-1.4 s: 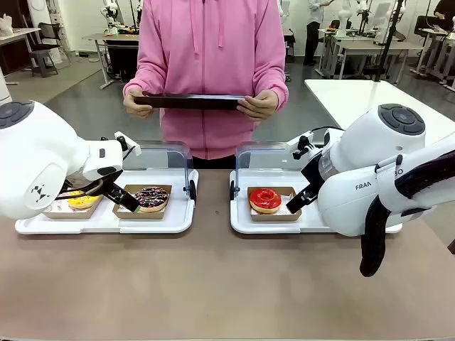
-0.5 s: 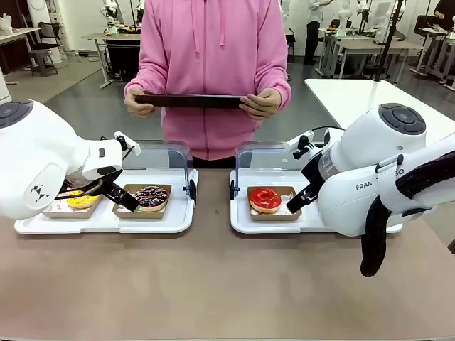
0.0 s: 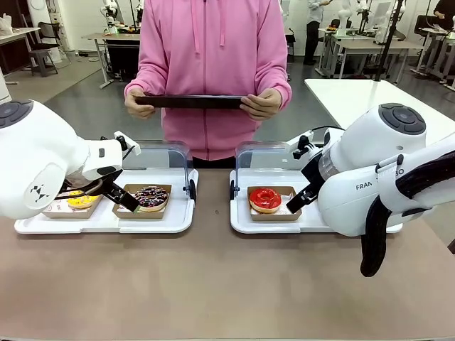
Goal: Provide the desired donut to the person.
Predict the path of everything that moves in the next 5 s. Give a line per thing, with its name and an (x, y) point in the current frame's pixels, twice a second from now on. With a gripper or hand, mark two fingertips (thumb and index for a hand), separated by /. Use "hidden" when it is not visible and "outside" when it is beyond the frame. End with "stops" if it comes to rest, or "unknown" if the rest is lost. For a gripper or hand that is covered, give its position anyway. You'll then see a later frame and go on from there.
hand on the right: (248, 95)/(242, 99) (249, 94)/(242, 98) (249, 93)/(242, 97) (250, 93)/(242, 97) (251, 94)/(243, 98) (252, 94)/(244, 98) (252, 94)/(245, 98) (252, 94)/(245, 98) (252, 93)/(245, 98) (254, 100)/(250, 106) (256, 111)/(257, 121)
robot's left gripper: (137, 209)/(114, 194) (135, 210)/(113, 194) (85, 197)/(73, 182) (28, 189)/(18, 176) (13, 170)/(3, 157) (5, 163)/outside (4, 163)/outside (1, 161)/outside outside stops
robot's right gripper: (314, 193)/(290, 209) (317, 190)/(293, 206) (364, 172)/(354, 192) (412, 168)/(409, 189) (405, 158)/(401, 176) (410, 155)/(405, 174) (411, 153)/(405, 173) (409, 150)/(404, 171) stops

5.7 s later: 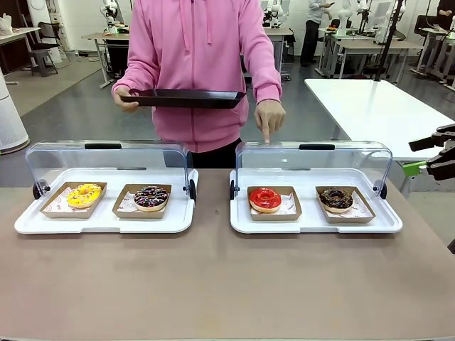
red glazed donut in a cardboard box: (274, 203) (274, 203) (274, 203) (274, 203) (274, 203) (274, 203) (274, 203) (274, 203) (273, 202) (272, 201) (284, 194)
dark brown serving tray: (183, 99) (188, 97) (194, 96) stops
hand on the left: (132, 94)/(139, 104) (135, 92)/(143, 101) (142, 92)/(150, 101) (142, 92)/(149, 100) (143, 92)/(149, 100) (143, 92)/(149, 100) (144, 92)/(151, 101) (145, 93)/(151, 101) (144, 93)/(151, 102) (143, 94)/(150, 102) (140, 93)/(147, 102)
hand on the right: (259, 126)/(267, 142) (259, 128)/(267, 142) (259, 129)/(267, 142) (258, 129)/(267, 142) (257, 128)/(267, 142) (257, 128)/(267, 141) (257, 128)/(267, 141) (257, 128)/(267, 142) (257, 128)/(268, 142) (257, 128)/(268, 143) (254, 108)/(254, 119)
robot's right gripper: (410, 148)/(404, 170) (410, 148)/(404, 170) (366, 145)/(361, 173) (295, 185)/(296, 217) (287, 195)/(289, 223) (288, 194)/(290, 220) (288, 199)/(292, 223) (288, 210)/(290, 218) (288, 214)/(289, 215) (288, 216)/(288, 216) (310, 215)/(310, 216)

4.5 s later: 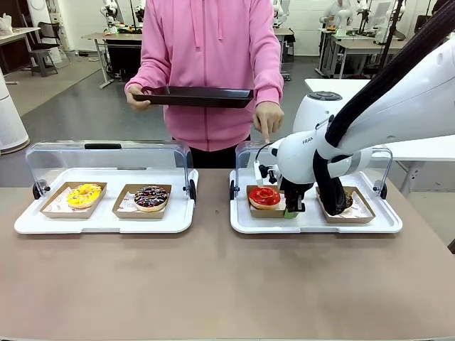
red glazed donut in a cardboard box: (272, 201) (284, 194) (292, 185) (293, 173) (295, 162) (295, 158) (295, 158) (295, 158) (295, 158) (285, 140) (254, 108)
dark brown serving tray: (193, 97) (192, 97) (191, 98) (194, 98) (196, 99) (200, 100) (203, 104) (203, 115) (203, 126) (203, 130) (203, 130)
hand on the left: (143, 94)/(150, 102) (140, 93)/(147, 102) (140, 93)/(146, 103) (142, 94)/(149, 103) (144, 94)/(152, 104) (148, 95)/(151, 104) (151, 98)/(149, 105) (144, 107)/(147, 114) (137, 116)/(145, 122) (134, 119)/(144, 126) (134, 119)/(144, 126)
hand on the right: (257, 128)/(268, 143) (254, 108)/(254, 119) (252, 97)/(247, 105) (254, 96)/(249, 106) (255, 96)/(251, 107) (259, 95)/(256, 108) (265, 97)/(261, 111) (269, 108)/(266, 120) (273, 119)/(272, 129) (275, 124)/(274, 133) (275, 124)/(273, 132)
robot's right gripper: (288, 216)/(288, 216) (310, 215)/(310, 216) (322, 186)/(323, 186) (320, 178)/(320, 179) (321, 179)/(321, 179) (321, 179)/(321, 179) (321, 179)/(321, 179) (321, 179)/(321, 179) (321, 179)/(321, 179) (318, 173)/(318, 174) (270, 113)/(270, 113)

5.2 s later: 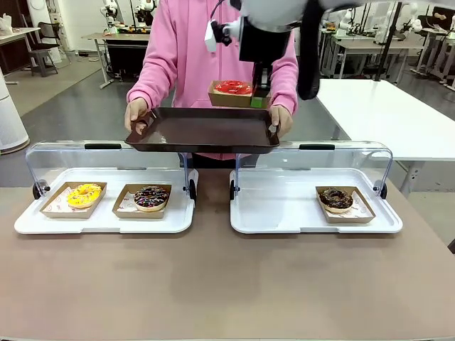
red glazed donut in a cardboard box: (237, 94) (232, 113) (237, 120) (239, 121) (240, 121) (241, 115) (239, 108) (237, 104) (236, 103) (239, 104) (233, 102)
dark brown serving tray: (203, 130) (204, 130) (203, 130) (203, 130) (205, 129) (208, 122) (209, 115) (208, 111) (207, 109) (210, 110) (202, 107)
hand on the left: (134, 119)/(144, 126) (134, 119)/(144, 126) (133, 119)/(144, 126) (133, 119)/(144, 126) (135, 118)/(145, 124) (140, 112)/(149, 119) (147, 108)/(149, 116) (152, 108)/(147, 116) (155, 110)/(147, 114) (159, 110)/(149, 114) (154, 108)/(140, 110)
hand on the right: (275, 124)/(273, 132) (275, 124)/(274, 132) (275, 123)/(274, 132) (275, 123)/(274, 132) (276, 122)/(274, 131) (274, 115)/(273, 124) (272, 108)/(270, 118) (270, 105)/(268, 115) (269, 106)/(268, 115) (267, 110)/(270, 116) (260, 108)/(266, 114)
robot's right gripper: (257, 105)/(257, 105) (245, 123)/(245, 124) (251, 128)/(251, 130) (251, 123)/(251, 132) (249, 110)/(250, 129) (250, 109)/(252, 129) (249, 109)/(251, 129) (249, 109)/(251, 129) (249, 109)/(251, 129) (249, 109)/(251, 129) (270, 104)/(267, 119)

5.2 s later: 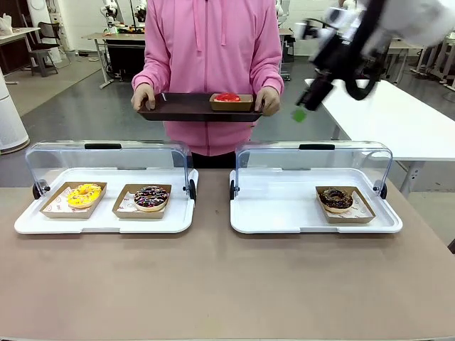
red glazed donut in a cardboard box: (231, 102) (233, 100) (231, 100) (229, 100) (228, 100) (227, 100) (223, 98) (215, 98) (210, 98) (220, 97) (231, 97)
dark brown serving tray: (200, 107) (203, 106) (201, 106) (199, 106) (197, 105) (196, 105) (193, 103) (185, 104) (179, 103) (189, 102) (202, 102)
hand on the left: (152, 107)/(138, 109) (154, 107)/(139, 109) (152, 108)/(137, 109) (150, 107)/(136, 109) (148, 104)/(135, 108) (145, 101)/(135, 107) (142, 100)/(132, 105) (133, 99)/(124, 104) (127, 97)/(118, 101) (136, 97)/(127, 102) (147, 98)/(139, 104)
hand on the right: (257, 109)/(264, 114) (259, 107)/(267, 112) (257, 107)/(265, 111) (256, 106)/(263, 111) (255, 106)/(261, 110) (253, 105)/(260, 110) (312, 117)/(328, 126) (322, 126)/(340, 139) stops
robot's right gripper: (302, 109)/(297, 121) (361, 144)/(350, 159) (375, 137)/(365, 155) (376, 133)/(365, 151) (378, 131)/(367, 150) (377, 131)/(366, 150) (377, 131)/(366, 150) (377, 131)/(366, 150) (377, 131)/(366, 150) (377, 131)/(366, 150) (378, 142)/(371, 168)

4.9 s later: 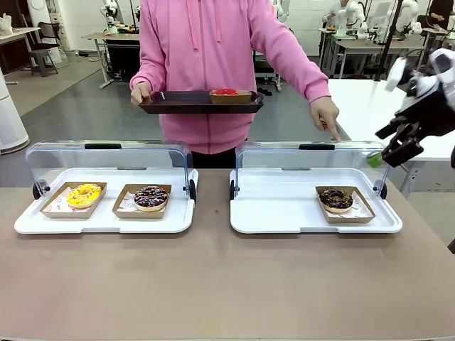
chocolate donut with golden sprinkles in a cardboard box: (344, 205) (344, 205) (344, 205) (344, 205) (344, 205) (344, 204) (344, 202) (344, 200) (352, 183) (361, 162) (370, 145)
hand on the right: (321, 129)/(339, 141) (322, 129)/(339, 141) (322, 129)/(339, 141) (322, 128)/(339, 141) (323, 128)/(340, 141) (323, 128)/(340, 141) (324, 127)/(340, 141) (325, 127)/(340, 141) (307, 119)/(314, 133) (284, 108)/(283, 123) (265, 100)/(257, 115)
robot's right gripper: (378, 136)/(369, 160) (371, 167)/(378, 196) (358, 190)/(370, 217) (352, 193)/(363, 218) (356, 198)/(368, 223) (357, 204)/(366, 222) (359, 215)/(361, 219) (362, 214)/(362, 215) (381, 199)/(382, 199) (400, 165)/(400, 165) (400, 165)/(401, 166)

